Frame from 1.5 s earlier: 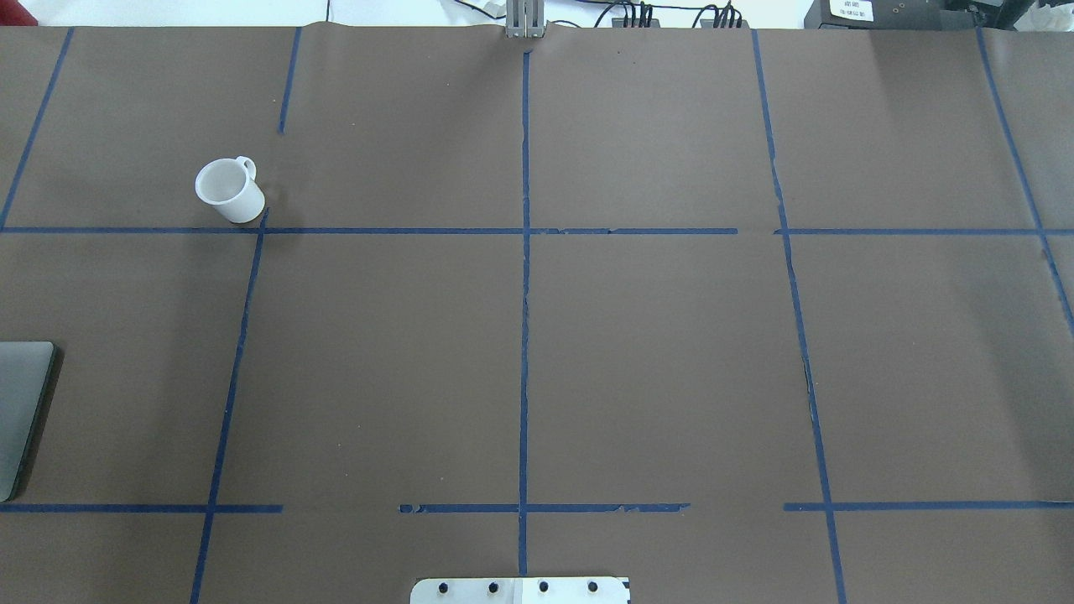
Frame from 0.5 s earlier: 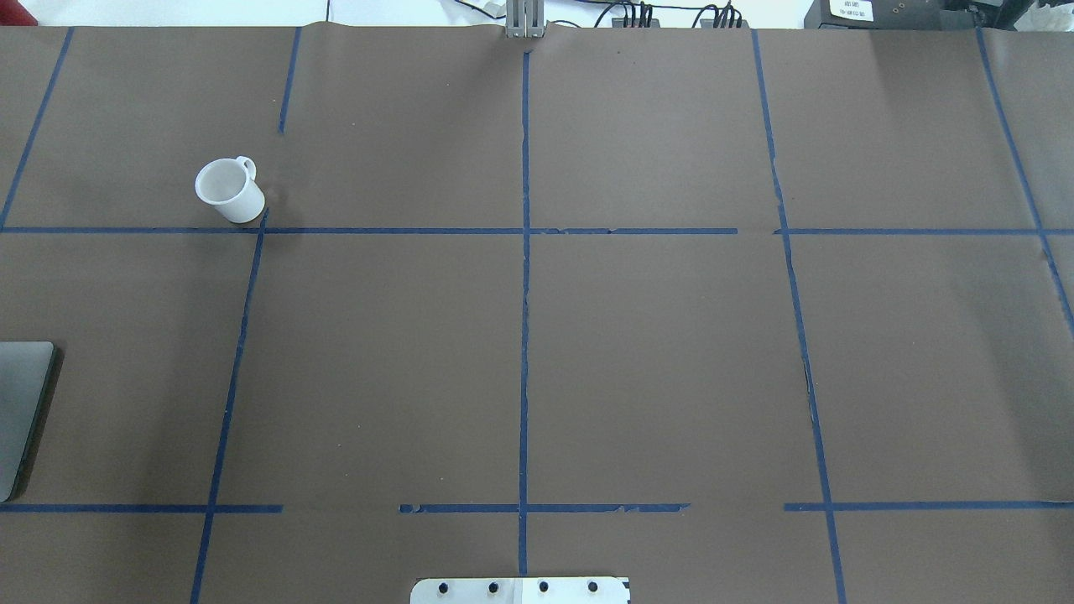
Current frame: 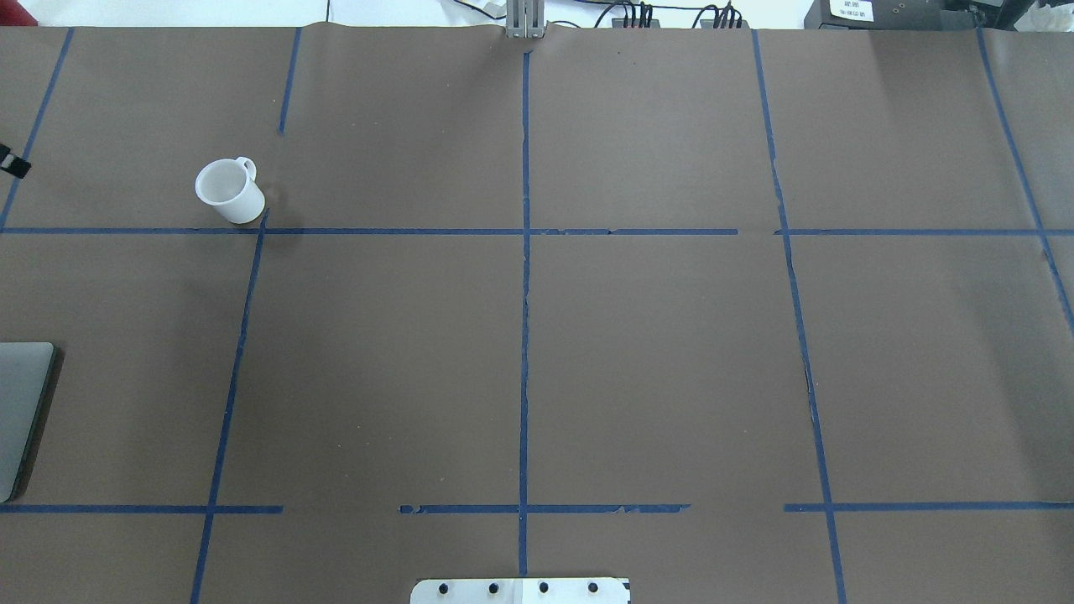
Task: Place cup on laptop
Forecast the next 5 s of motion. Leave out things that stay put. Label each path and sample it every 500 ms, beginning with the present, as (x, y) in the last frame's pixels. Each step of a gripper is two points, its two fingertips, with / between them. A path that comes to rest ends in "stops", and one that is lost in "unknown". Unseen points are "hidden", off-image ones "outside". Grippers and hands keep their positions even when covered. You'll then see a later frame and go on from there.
white mug: (232, 190) (232, 190) (232, 190) (232, 190) (228, 186) (180, 160) (117, 131) hidden hidden hidden hidden
robot's left gripper: outside/(29, 172) (143, 108)/(189, 130) (228, 131)/(277, 145) (237, 168)/(284, 180) (249, 179)/(270, 185) (211, 141)/(221, 143) (95, 123)/(106, 124) outside outside outside outside

